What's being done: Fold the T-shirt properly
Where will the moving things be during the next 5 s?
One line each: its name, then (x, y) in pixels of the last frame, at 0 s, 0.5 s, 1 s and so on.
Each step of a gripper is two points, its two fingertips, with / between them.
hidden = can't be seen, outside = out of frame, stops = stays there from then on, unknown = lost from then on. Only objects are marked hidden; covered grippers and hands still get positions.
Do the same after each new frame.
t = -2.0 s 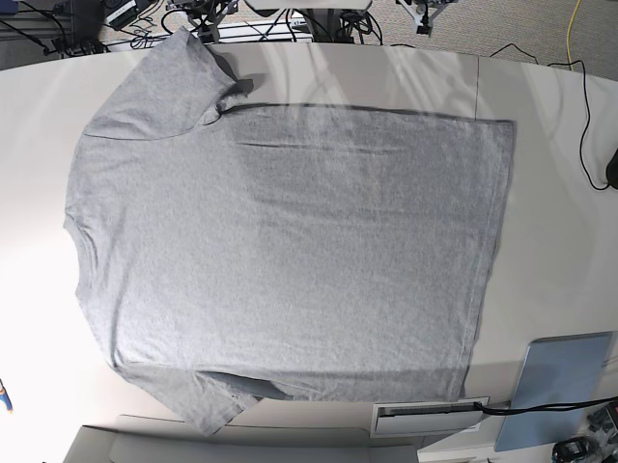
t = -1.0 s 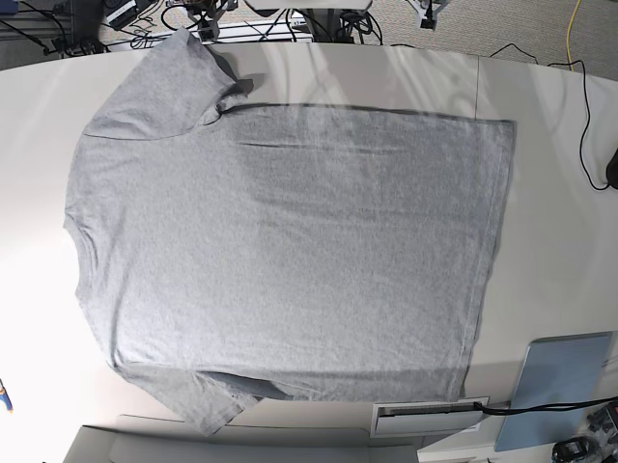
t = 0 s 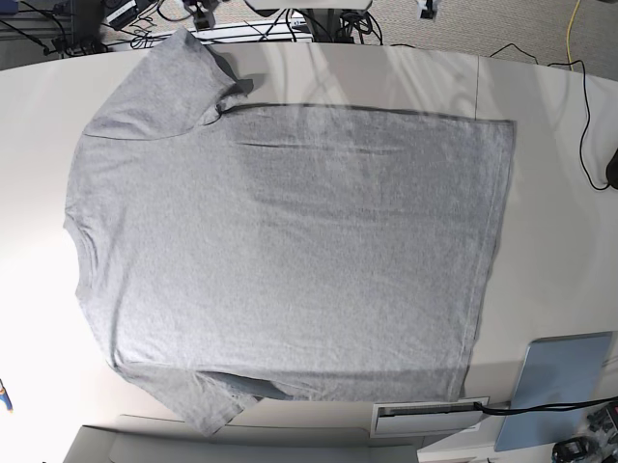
robot's left gripper: outside outside outside (520, 79)/(511, 69) (498, 122)/(488, 103) (494, 134)/(487, 115) (503, 158)/(496, 140) (496, 141)/(495, 139) stops
robot's right gripper: outside outside outside (129, 22)/(111, 37) (115, 47)/(91, 70) (107, 59)/(82, 85) (105, 71)/(79, 96) (104, 69)/(86, 97) (96, 69)/(81, 98) (128, 70)/(116, 98) (136, 84)/(123, 111)

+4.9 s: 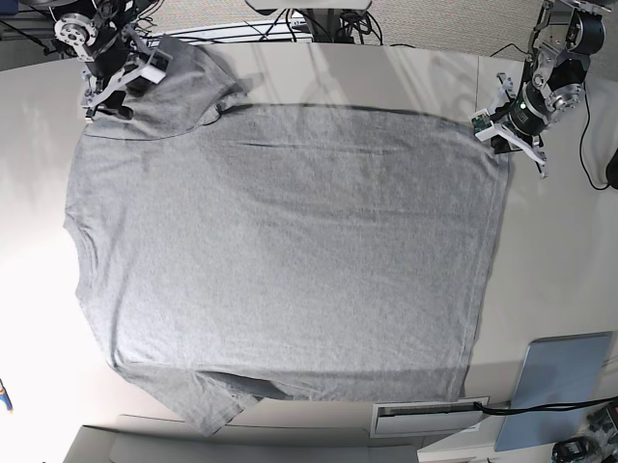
grey T-shirt: (277, 242) (277, 242) (275, 233) (281, 211) (291, 193) (291, 213) (291, 227) stops
robot's left gripper: (492, 142)/(491, 140) (492, 142)/(491, 140) (498, 135)/(497, 132) (503, 91)/(501, 89) (521, 60)/(520, 57) (531, 113)/(529, 111) (529, 145)/(527, 143) (515, 151)/(513, 149) (518, 171)/(516, 169) (512, 185)/(510, 184) (520, 191)/(503, 177)
robot's right gripper: (135, 83)/(123, 110) (141, 94)/(133, 110) (119, 85)/(118, 86) (114, 57)/(113, 59) (118, 47)/(118, 49) (107, 114)/(105, 115) (109, 160)/(108, 161) (118, 174)/(117, 176) (117, 175)/(115, 176) (118, 176)/(117, 177) (126, 169)/(111, 186)

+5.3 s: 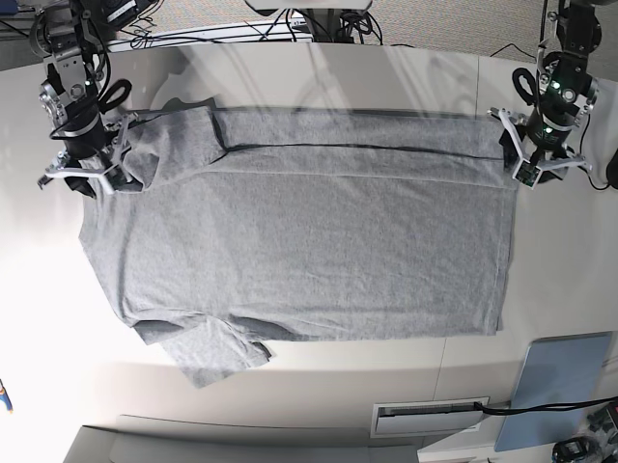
grey T-shirt: (291, 231) (290, 224) (289, 217) (289, 196) (289, 182) (289, 178) (290, 173) stops
robot's left gripper: (533, 187)/(511, 174) (482, 160)/(480, 160) (467, 130)/(466, 130) (468, 96)/(467, 96) (473, 73)/(472, 72) (472, 80)/(471, 80) (536, 154)/(511, 147) (535, 236)/(513, 236) (515, 279)/(495, 280) (511, 268)/(493, 269) (491, 269)/(485, 270)
robot's right gripper: (111, 176)/(92, 189) (113, 164)/(112, 164) (109, 138)/(109, 138) (108, 103)/(108, 103) (106, 84)/(106, 84) (90, 95)/(90, 95) (92, 154)/(64, 167) (116, 185)/(87, 194) (117, 184)/(91, 191) (119, 197)/(92, 204) (119, 200)/(92, 207)

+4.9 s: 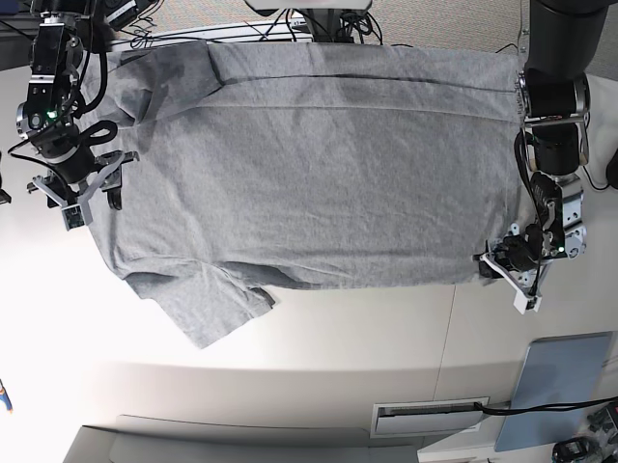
grey T-shirt: (290, 173) (290, 173) (290, 173) (290, 173) (292, 173) (298, 153) (296, 133) (293, 124) (293, 119) stops
robot's left gripper: (496, 270)/(483, 270) (482, 267)/(480, 267) (482, 263)/(480, 263) (483, 265)/(481, 265) (483, 254)/(481, 254) (487, 229)/(485, 229) (513, 199)/(511, 199) (509, 160)/(507, 160) (517, 155)/(515, 155) stops
robot's right gripper: (119, 199)/(92, 206) (136, 235)/(111, 241) (154, 288)/(131, 292) (153, 289)/(152, 289) (150, 300)/(149, 300) (116, 244)/(114, 244) (108, 178)/(107, 179) (109, 147)/(107, 147) (100, 132)/(99, 132) (97, 118)/(95, 118) (97, 120)/(95, 120)

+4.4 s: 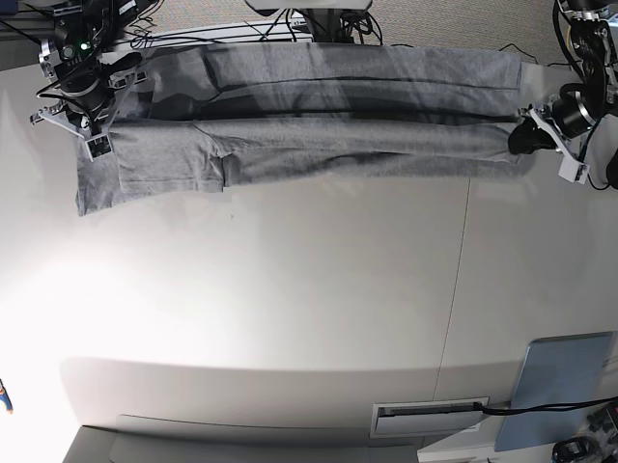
grey T-shirt: (293, 117) (293, 117) (294, 117) (295, 117) (295, 117) (295, 117) (295, 117) (312, 117) (305, 118) (277, 119) (260, 118)
robot's left gripper: (518, 153)/(517, 152) (518, 152)/(516, 152) (518, 150)/(516, 150) (530, 149)/(502, 144) (538, 137)/(510, 137) (521, 129)/(501, 129) (510, 123)/(499, 124) (506, 128)/(504, 128) (515, 152)/(513, 152) (384, 129)/(382, 128) (326, 143)/(323, 142)
robot's right gripper: (100, 119)/(98, 119) (94, 117)/(92, 118) (105, 116)/(85, 125) (102, 134)/(81, 142) (102, 134)/(81, 143) (102, 134)/(81, 143) (102, 134)/(81, 143) (102, 134)/(81, 143) (106, 145)/(85, 153) stops

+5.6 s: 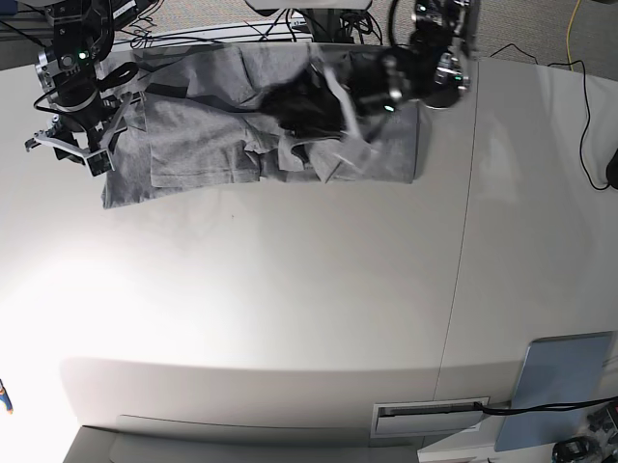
robot's left gripper: (287, 129)/(268, 116) (331, 151)/(311, 135) (319, 99)/(299, 81) (284, 109)/(267, 87) (341, 138)/(340, 137) (322, 153)/(321, 153) (302, 208)/(300, 207) (349, 198)/(327, 183) (346, 192)/(324, 177) stops
robot's right gripper: (106, 146)/(85, 154) (106, 146)/(85, 154) (106, 146)/(85, 154) (106, 144)/(85, 153) (106, 145)/(85, 153) (105, 143)/(84, 151) (104, 144)/(83, 152) (65, 140)/(36, 142) (98, 133)/(70, 129) (135, 130)/(110, 130) (145, 127)/(120, 129)

